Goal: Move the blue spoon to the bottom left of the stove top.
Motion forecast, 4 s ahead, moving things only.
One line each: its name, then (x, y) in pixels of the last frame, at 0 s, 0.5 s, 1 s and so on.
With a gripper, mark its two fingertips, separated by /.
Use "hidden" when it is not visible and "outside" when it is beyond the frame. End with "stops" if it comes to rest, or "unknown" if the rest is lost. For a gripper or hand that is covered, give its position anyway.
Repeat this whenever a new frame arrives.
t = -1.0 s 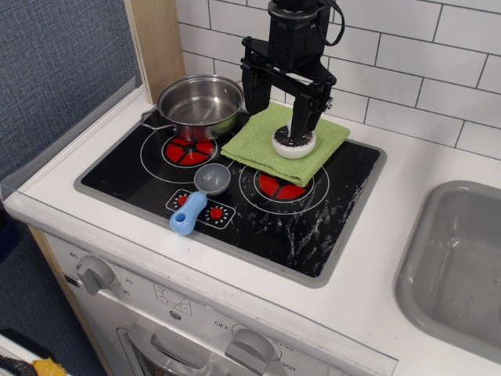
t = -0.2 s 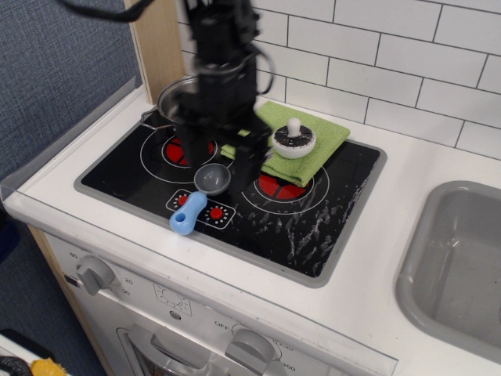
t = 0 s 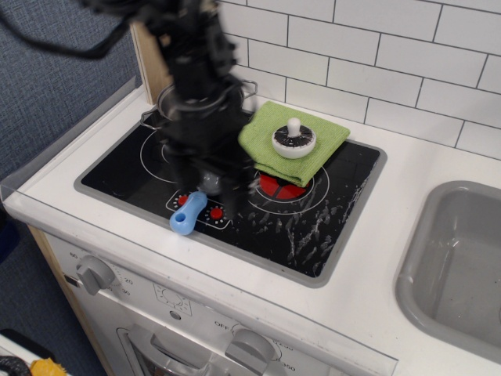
blue-handled gray spoon: (200, 197) (200, 197) (204, 202) (161, 169) (113, 154) (119, 160) (125, 164) stops
black robot gripper: (188, 189)/(233, 216) (174, 212)/(215, 235) (184, 226)/(205, 236) (138, 190)/(158, 201) (85, 174)/(106, 185) (92, 178)/(114, 189) (98, 180)/(125, 191) (84, 152)/(122, 168) (76, 136)/(121, 154)

